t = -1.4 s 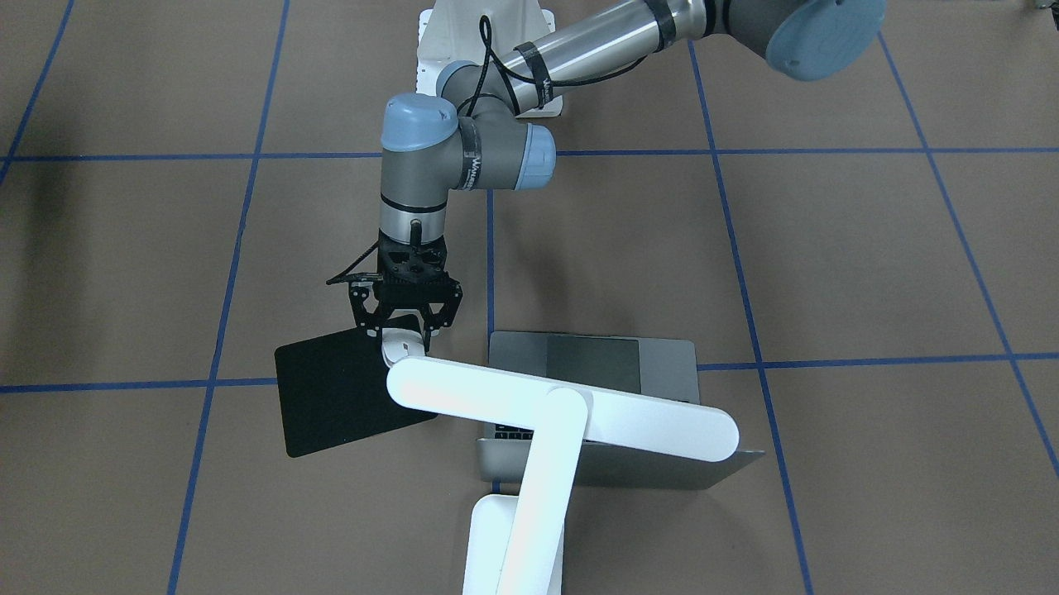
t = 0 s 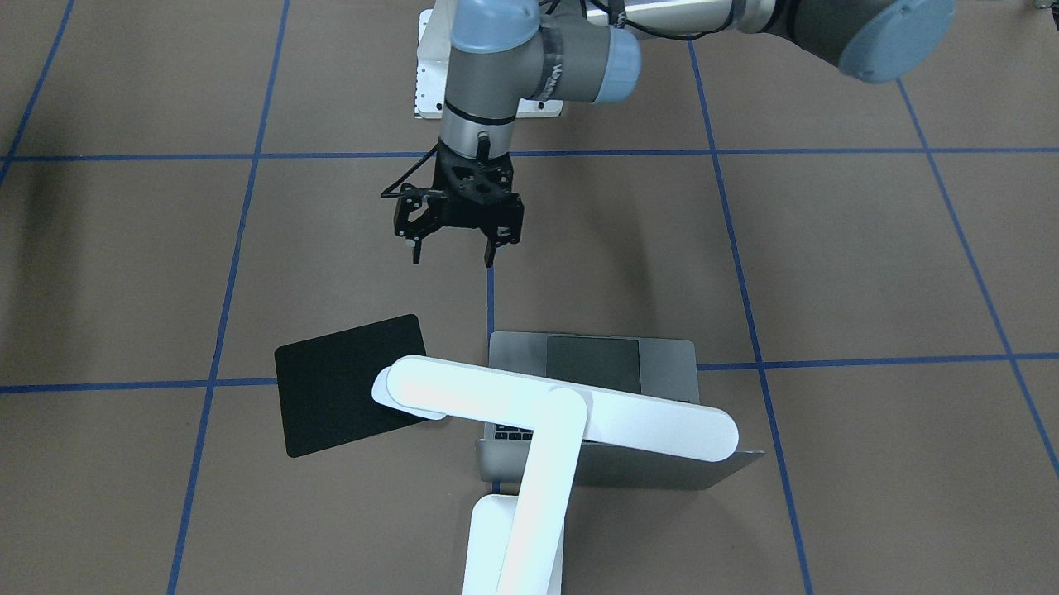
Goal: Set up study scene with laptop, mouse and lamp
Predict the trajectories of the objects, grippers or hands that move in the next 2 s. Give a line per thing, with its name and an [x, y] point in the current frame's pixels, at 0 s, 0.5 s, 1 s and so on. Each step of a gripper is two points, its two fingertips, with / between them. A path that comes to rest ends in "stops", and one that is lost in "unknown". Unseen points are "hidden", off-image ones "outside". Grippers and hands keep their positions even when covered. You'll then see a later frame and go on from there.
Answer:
robot's left gripper: [482, 269]/[416, 265] [629, 256]/[564, 254] [805, 263]/[736, 263] [978, 280]/[904, 280] outside

